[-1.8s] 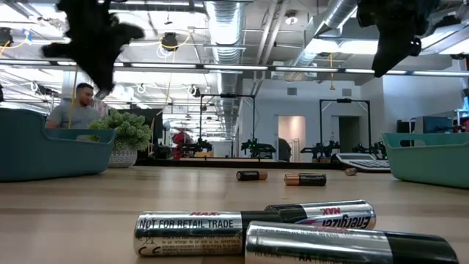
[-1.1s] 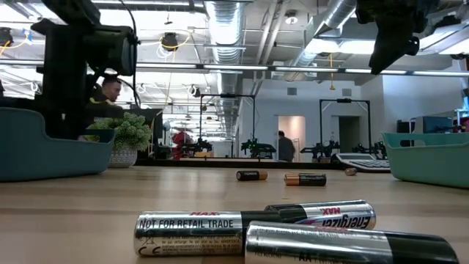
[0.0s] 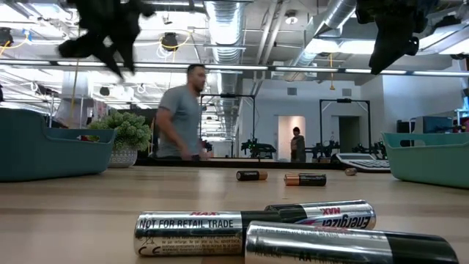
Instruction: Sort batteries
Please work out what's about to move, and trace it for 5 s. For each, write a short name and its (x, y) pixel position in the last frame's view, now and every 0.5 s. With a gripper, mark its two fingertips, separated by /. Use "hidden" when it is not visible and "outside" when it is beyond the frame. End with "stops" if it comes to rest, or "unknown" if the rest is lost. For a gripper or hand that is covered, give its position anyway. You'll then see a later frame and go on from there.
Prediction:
black and copper battery: (251, 175) (251, 175) (251, 175) (251, 175) (251, 175) (251, 175) (251, 175) (251, 175) (319, 139) (387, 104) (427, 82)
robot's left gripper: (129, 80)/(137, 75) (199, 48)/(202, 45) (226, 103)/(237, 96) (244, 142)/(255, 138) (235, 107)/(244, 103) (180, 80)/(188, 70) (146, 73)/(150, 60) (115, 83)/(112, 72) (116, 68)/(106, 61) (132, 58)/(122, 51) (127, 61)/(126, 53)
robot's right gripper: (371, 67)/(373, 73) (371, 68)/(373, 73) (372, 68)/(374, 74) (372, 68)/(374, 74) (342, 63)/(345, 69) (282, 93)/(281, 98) (250, 156)/(244, 153) (257, 200)/(255, 197) (249, 128)/(249, 128) (349, 69)/(349, 69) (445, 108)/(446, 108)

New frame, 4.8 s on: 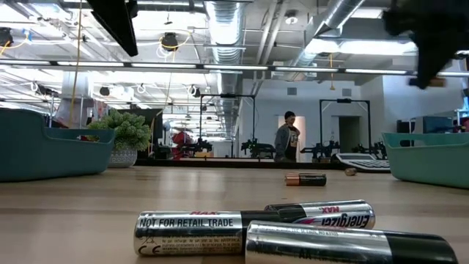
robot's left gripper: (136, 57)/(131, 47) (92, 42)/(101, 25) outside outside outside outside outside outside outside outside outside
robot's right gripper: (420, 85)/(420, 85) (468, 144)/outside outside (468, 151)/(468, 153) (467, 151)/outside (466, 151)/outside (466, 151)/(468, 153) stops

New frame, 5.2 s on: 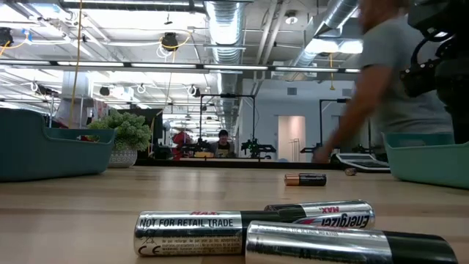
robot's left gripper: outside (43, 92)/(46, 91) (29, 168)/(34, 168) (22, 170)/(37, 168) (44, 131)/(58, 128) (65, 82)/(76, 78) (45, 71)/(54, 64) (30, 64)/(39, 55) (31, 65)/(36, 56) (31, 44)/(37, 24) outside
robot's right gripper: (463, 150)/(467, 153) (457, 148)/(466, 153) (454, 148)/(466, 152) (453, 148)/(466, 152) (455, 147)/(467, 152) (449, 104)/(459, 111) (323, 49)/(328, 62) (283, 96)/(285, 103) (294, 109)/(285, 117) (395, 108)/(364, 122) outside

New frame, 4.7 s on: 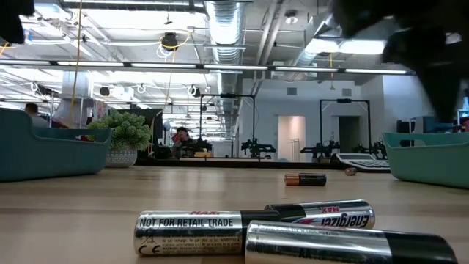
black and copper battery: hidden hidden hidden hidden hidden hidden hidden hidden (447, 104) (451, 121) (450, 121)
robot's left gripper: (15, 40)/(22, 14) outside outside outside outside outside outside outside outside outside outside
robot's right gripper: outside/(447, 121) outside outside outside outside outside outside outside (450, 113)/(451, 113) (451, 124)/(455, 126) (450, 124)/(457, 127)

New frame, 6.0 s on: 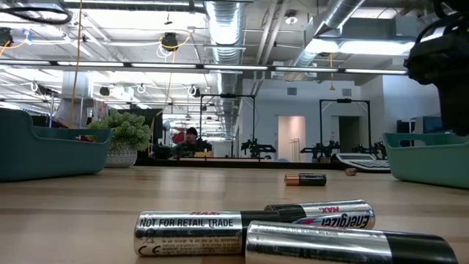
robot's left gripper: outside outside outside outside (49, 75)/(50, 75) (54, 141)/(56, 140) (54, 163)/(58, 162) (72, 146)/(77, 144) (99, 88)/(106, 84) (109, 47)/(119, 35) (95, 43)/(108, 28)
robot's right gripper: (447, 129)/(462, 135) (436, 122)/(451, 130) (433, 82)/(445, 91) (426, 34)/(425, 48) (446, 31)/(443, 48) (415, 28)/(416, 45) (371, 35)/(376, 50) (355, 39)/(361, 53) (328, 51)/(334, 62) (301, 80)/(310, 96) (336, 131)/(349, 133)

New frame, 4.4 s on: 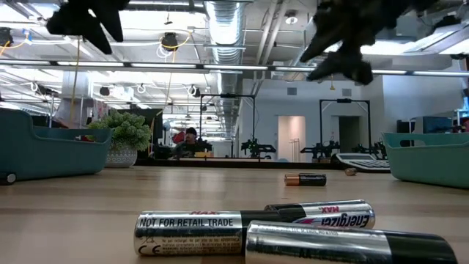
black and copper battery: (350, 172) (350, 172) (351, 172) (352, 172) (351, 141) (351, 90) (440, 108) hidden hidden hidden hidden
robot's left gripper: (112, 54)/(122, 43) (96, 41)/(108, 26) (95, 46)/(105, 33) (86, 56)/(94, 46) (83, 57)/(91, 48) (84, 57)/(90, 48) (84, 57)/(88, 48) (84, 57)/(89, 48) (84, 57)/(89, 48) (97, 50)/(97, 38) outside
robot's right gripper: (301, 62)/(308, 79) (328, 125)/(340, 128) (352, 153)/(369, 152) (346, 180)/(362, 178) (348, 177)/(348, 177) (350, 92)/(351, 93) (447, 104)/(448, 104) outside (468, 169)/outside (463, 169)/outside (463, 168)/outside

